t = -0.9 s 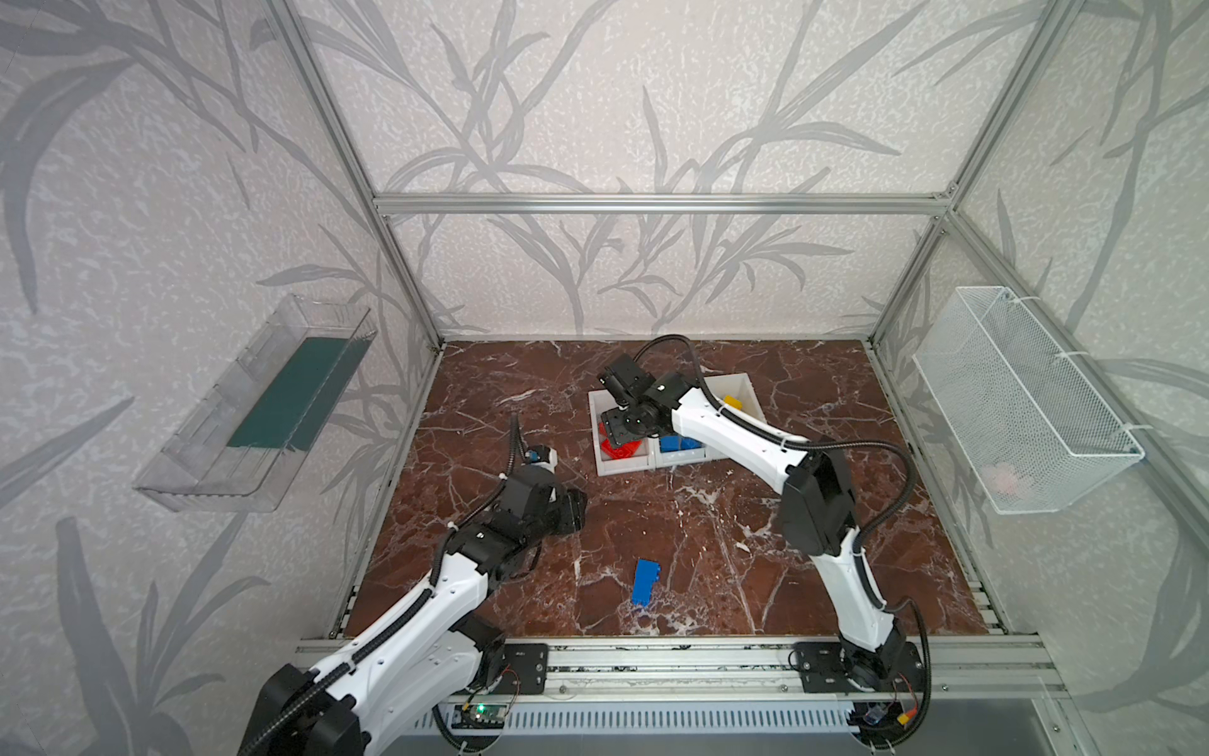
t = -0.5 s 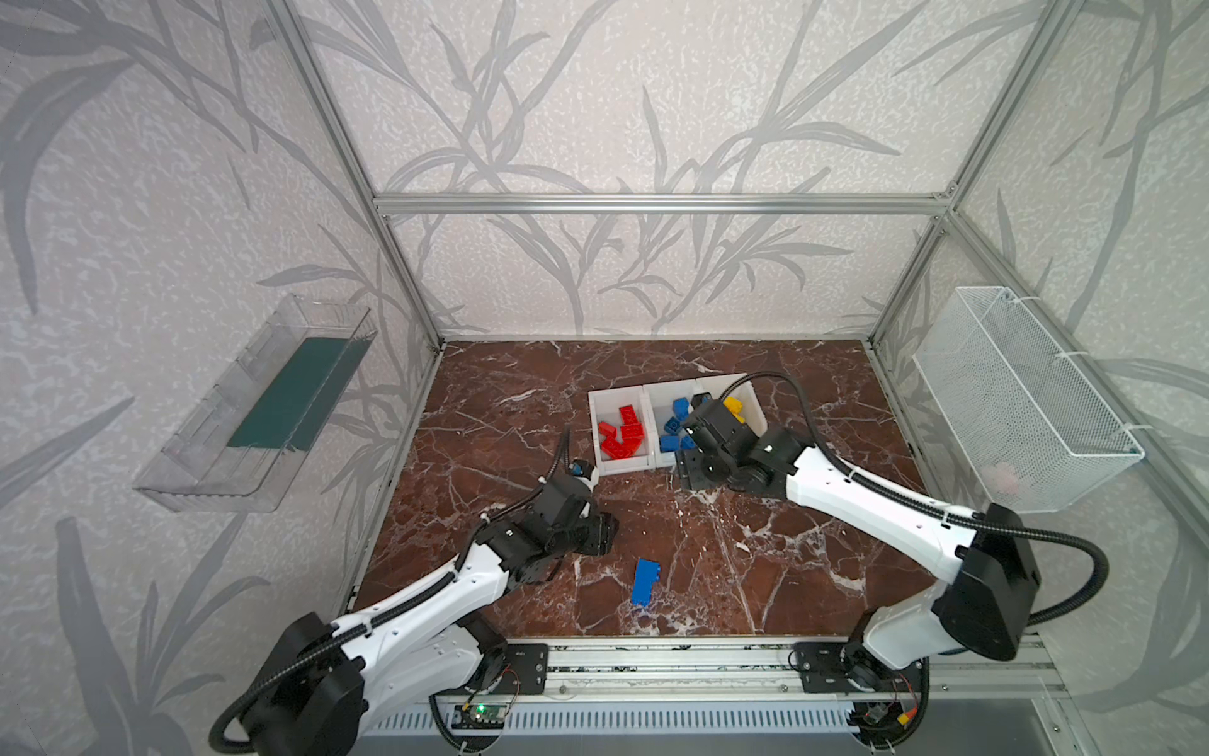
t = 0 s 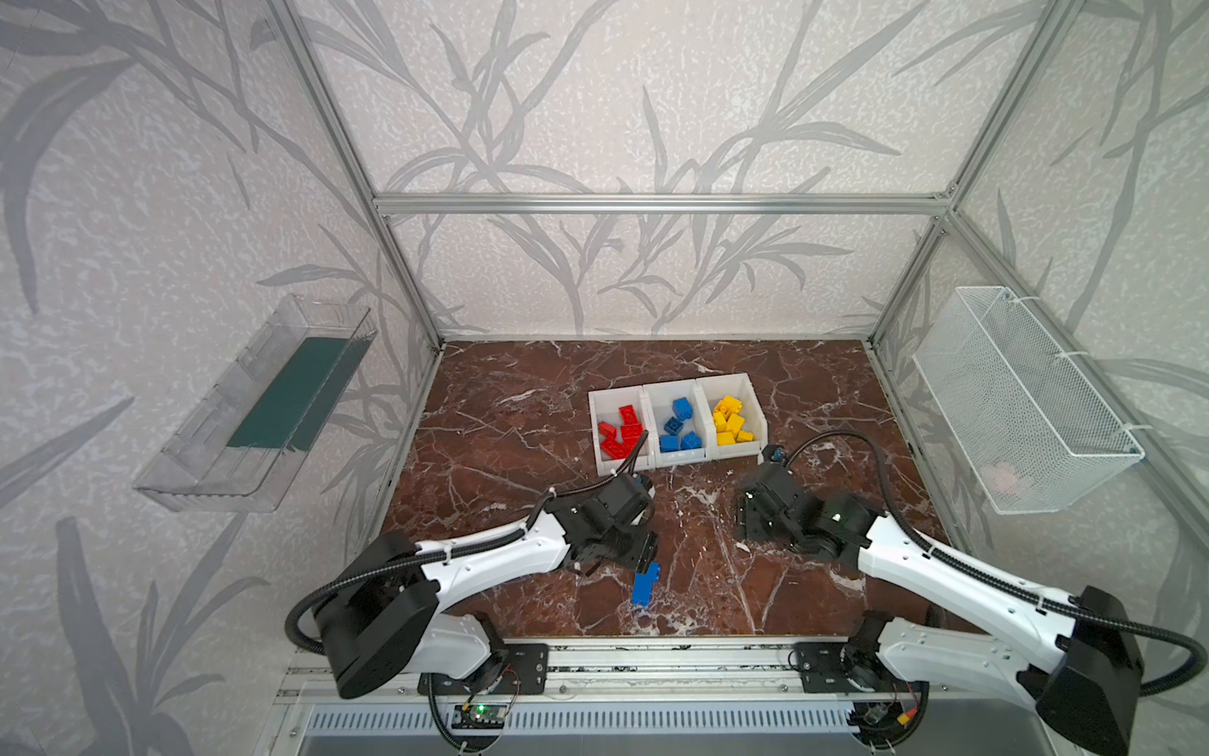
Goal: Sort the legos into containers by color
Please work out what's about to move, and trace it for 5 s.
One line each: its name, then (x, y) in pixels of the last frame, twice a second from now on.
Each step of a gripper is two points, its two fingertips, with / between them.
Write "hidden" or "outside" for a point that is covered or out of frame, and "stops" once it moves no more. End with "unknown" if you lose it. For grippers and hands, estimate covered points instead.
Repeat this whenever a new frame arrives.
blue lego brick: (648, 571) hidden hidden hidden (667, 414) stops
left gripper: (638, 569)/(657, 559) (637, 578)/(663, 586) (637, 573)/(659, 578) (664, 480)/(684, 481) (670, 424)/(692, 426) (652, 422)/(671, 418) (620, 436)/(633, 419) (592, 460)/(606, 441) (576, 465)/(593, 449) (567, 470)/(585, 456) (559, 475)/(580, 463)
right gripper: (744, 537)/(742, 512) (750, 546)/(748, 522) (754, 550)/(754, 524) (762, 549)/(763, 522) (766, 549)/(768, 523) (746, 562)/(742, 538) (706, 585)/(692, 564) (662, 607)/(643, 586) (651, 611)/(634, 592) (647, 611)/(630, 593) (648, 592)/(633, 579)

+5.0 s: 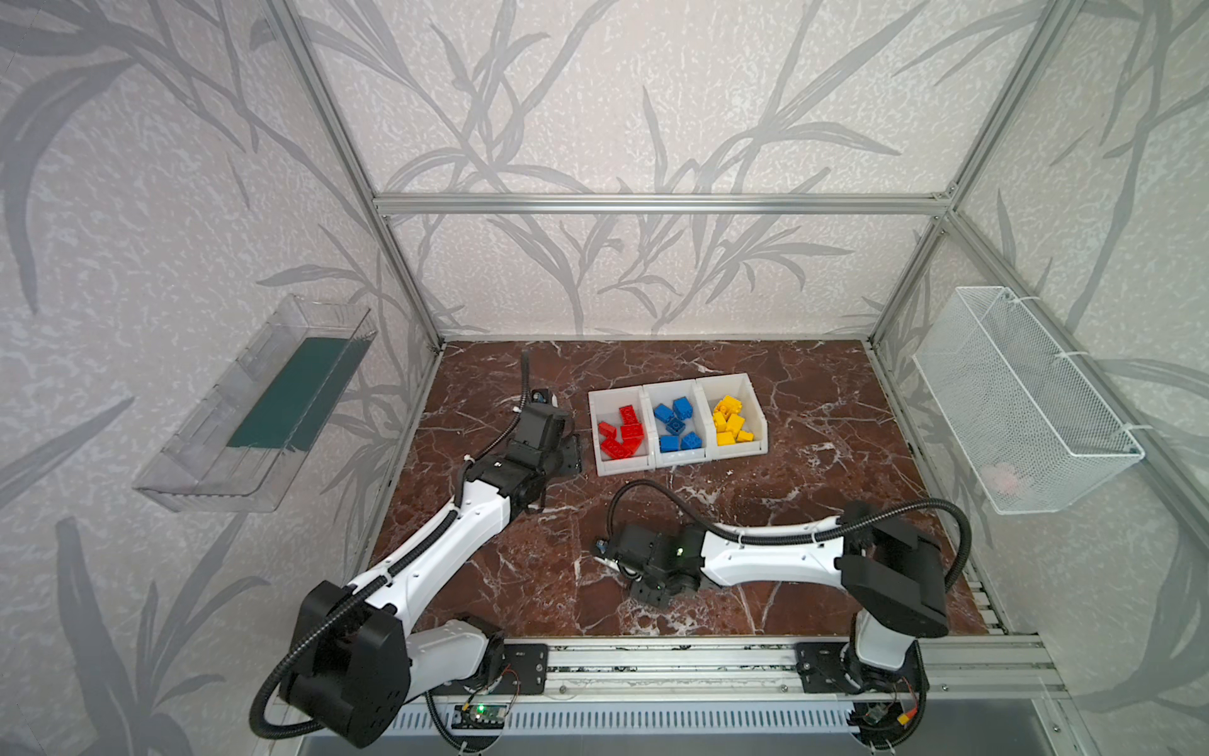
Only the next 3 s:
left gripper: (559, 474)/(580, 463) (559, 480)/(576, 466) (556, 485)/(573, 469) (535, 482)/(558, 470) (490, 474)/(526, 469) (466, 463)/(520, 451) (459, 459)/(520, 444)
right gripper: (646, 601)/(631, 588) (672, 469)/(659, 455) (679, 426)/(666, 408) (709, 443)/(698, 422) (785, 492)/(785, 472) (783, 476)/(801, 466) (778, 467)/(803, 461)

